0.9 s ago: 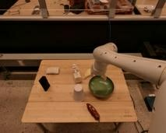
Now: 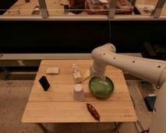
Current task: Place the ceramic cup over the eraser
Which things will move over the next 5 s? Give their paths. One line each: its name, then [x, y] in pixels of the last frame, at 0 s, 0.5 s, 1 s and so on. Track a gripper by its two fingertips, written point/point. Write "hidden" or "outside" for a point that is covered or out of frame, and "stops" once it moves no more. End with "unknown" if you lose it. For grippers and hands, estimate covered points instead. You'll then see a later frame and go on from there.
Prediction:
white ceramic cup: [79, 93] [79, 93] [79, 93] [79, 93] [79, 93] [78, 92] [77, 89] [75, 85] [73, 81] [70, 80] [66, 80]
robot's right gripper: [101, 80]/[83, 81] [101, 80]/[83, 81] [99, 80]/[82, 82] [92, 81]/[75, 84] [86, 84]/[69, 88] [84, 88]/[67, 93] [83, 90]/[70, 94] [76, 87]/[73, 88] [71, 76]/[64, 78] [69, 70]/[62, 72] [59, 65]/[58, 65]

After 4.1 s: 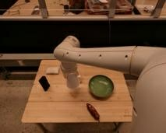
white ceramic cup: [73, 81] [69, 80] [66, 80] [62, 79] [59, 79] [55, 78] [52, 77] [48, 77] [44, 76] [44, 80] [45, 85]
robot's right gripper: [73, 76]/[64, 78] [66, 68]/[61, 70] [57, 65]/[56, 66] [46, 65]/[45, 66] [37, 68]/[36, 68] [36, 70]/[35, 71] [37, 71]/[36, 72] [38, 74]/[36, 76] [40, 73]/[35, 77] [46, 72]/[34, 82] [49, 74]/[35, 85]

